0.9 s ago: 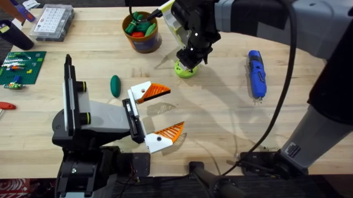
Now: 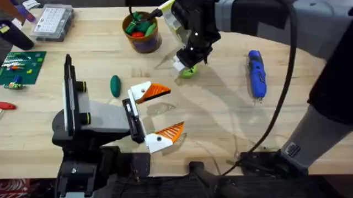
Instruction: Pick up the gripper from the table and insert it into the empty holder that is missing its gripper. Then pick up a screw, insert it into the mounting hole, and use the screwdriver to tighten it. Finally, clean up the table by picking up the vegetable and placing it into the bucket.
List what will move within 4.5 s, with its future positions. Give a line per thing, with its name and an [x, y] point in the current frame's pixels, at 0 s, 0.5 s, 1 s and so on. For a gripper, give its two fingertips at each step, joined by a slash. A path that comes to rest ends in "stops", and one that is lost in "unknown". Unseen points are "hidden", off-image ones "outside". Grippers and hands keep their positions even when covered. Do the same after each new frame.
small dark screw: [191, 71] hidden hidden hidden hidden hidden [193, 65] [195, 51] hidden hidden
right gripper: [179, 75]/[199, 59] [181, 81]/[204, 61] [181, 79]/[197, 65] [184, 76]/[194, 67] [188, 74]/[192, 69] [190, 71]/[193, 69] [192, 65]/[195, 62] [193, 51]/[197, 49] [189, 55]/[192, 53] [186, 58]/[189, 56]

